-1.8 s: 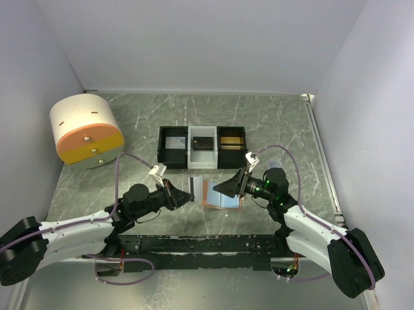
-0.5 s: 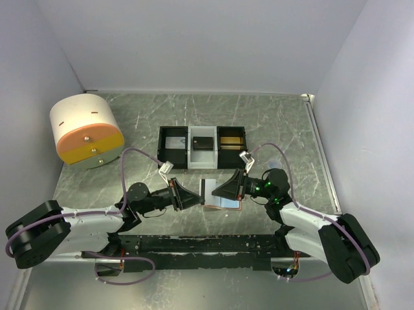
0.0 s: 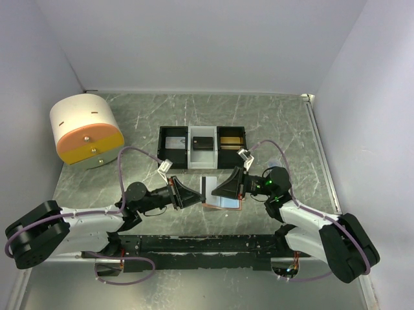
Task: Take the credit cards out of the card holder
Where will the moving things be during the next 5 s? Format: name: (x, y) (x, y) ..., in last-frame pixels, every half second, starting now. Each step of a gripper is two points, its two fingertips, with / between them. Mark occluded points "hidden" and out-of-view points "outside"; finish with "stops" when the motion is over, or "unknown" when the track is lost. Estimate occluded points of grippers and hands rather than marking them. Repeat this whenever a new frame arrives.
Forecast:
silver card with black stripe: (208, 190) (208, 190) (209, 177) (204, 166) (185, 154) (171, 142) hidden hidden hidden hidden hidden
robot's left gripper: (205, 197)/(205, 197) (204, 198)/(204, 198) (187, 184)/(198, 187) (147, 171)/(168, 171) (117, 163)/(139, 158) (111, 160)/(133, 154) (110, 160)/(132, 154) (103, 159)/(126, 152) (98, 160)/(121, 152) stops
robot's right gripper: (212, 192)/(211, 191) (210, 191)/(210, 191) (213, 177)/(213, 177) (204, 171)/(205, 171) (187, 158)/(188, 157) (174, 147)/(175, 147) (175, 142)/(175, 141) (176, 143)/(176, 142) (174, 142)/(174, 141) (174, 144)/(176, 138) (175, 146)/(178, 135)

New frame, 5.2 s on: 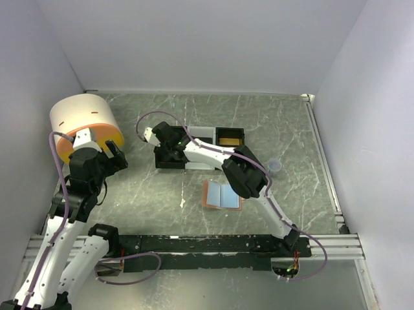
brown card holder with blue sleeves: (223, 195) (223, 195) (223, 195) (222, 195) (220, 195) (220, 195) (220, 195) (219, 195) (217, 195) (206, 201) (206, 200)
robot's left gripper: (100, 161)/(122, 153) (104, 161)/(126, 154) (110, 161)/(132, 156) (111, 161)/(132, 156) (111, 162)/(132, 156) (112, 162)/(133, 156) stops
robot's right gripper: (174, 149)/(178, 136) (186, 136)/(202, 126) (209, 183)/(227, 182) (207, 192)/(223, 191) (209, 191)/(219, 190) (210, 183)/(229, 181) (218, 192)/(237, 191) (220, 192)/(234, 192) (218, 192)/(226, 191) (208, 194)/(221, 192) (217, 162)/(235, 161)

